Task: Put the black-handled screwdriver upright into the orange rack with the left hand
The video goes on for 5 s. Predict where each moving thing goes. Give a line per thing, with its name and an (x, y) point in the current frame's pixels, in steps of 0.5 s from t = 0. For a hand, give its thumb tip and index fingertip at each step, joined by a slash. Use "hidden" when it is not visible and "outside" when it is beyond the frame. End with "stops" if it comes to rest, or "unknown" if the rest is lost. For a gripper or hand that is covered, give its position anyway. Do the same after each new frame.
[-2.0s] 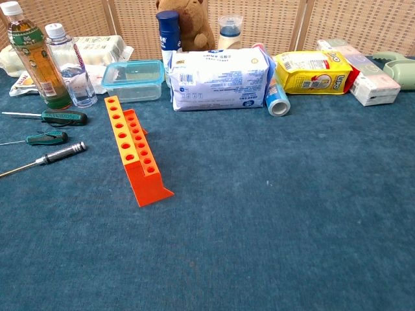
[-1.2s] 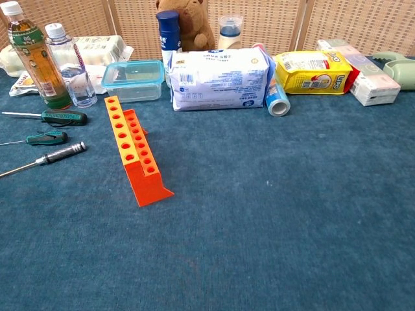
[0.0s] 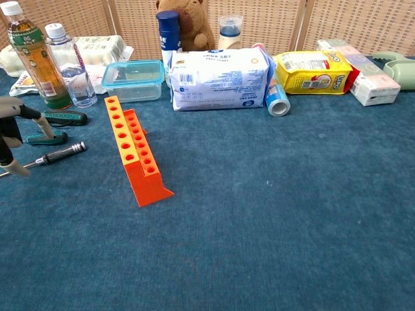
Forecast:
left robot hand: (28, 174)/(52, 137) (89, 146)/(76, 135) (89, 149)/(72, 137) (92, 152)/(73, 139) (97, 157)/(77, 144) (95, 163)/(80, 148) (79, 165)/(79, 146) (70, 165)/(77, 147) (67, 168)/(81, 150) (57, 173)/(78, 154) (57, 172)/(77, 156)

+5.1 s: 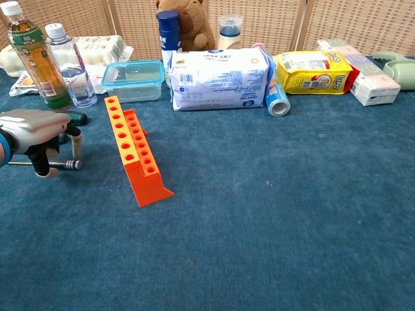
black-handled screwdriver: (48, 165) (48, 165) (48, 164) (48, 158) (42, 142) (35, 116) (26, 75) (43, 42) (69, 32) (80, 41) (81, 46)
left robot hand: (58, 172)/(77, 157) (61, 170)/(78, 160) (63, 169)/(77, 161) (59, 163)/(74, 157) (44, 140)/(60, 135) (21, 108)/(41, 101) (2, 54)/(19, 41) (16, 14)/(30, 6) (40, 3)/(58, 0) (56, 14)/(73, 5) (61, 25)/(77, 16)

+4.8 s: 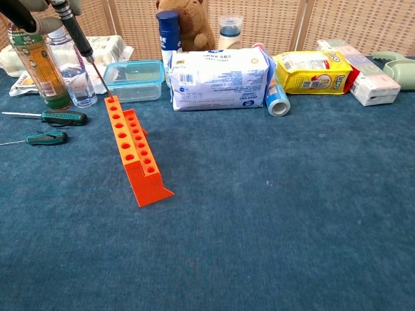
black-handled screwdriver: (82, 45) (80, 48) (80, 52) (92, 64) (96, 78) (99, 86) (106, 91) (106, 91) (106, 91) (106, 91) (113, 96)
left robot hand: (62, 23)/(78, 13) (61, 29)/(77, 19) (60, 32)/(75, 23) (73, 45)/(87, 36) (77, 59)/(90, 50) (81, 66)/(94, 57) (84, 62)/(104, 51) (89, 55)/(106, 20) (56, 81)/(77, 47) (70, 98)/(87, 62) (81, 101)/(102, 59)

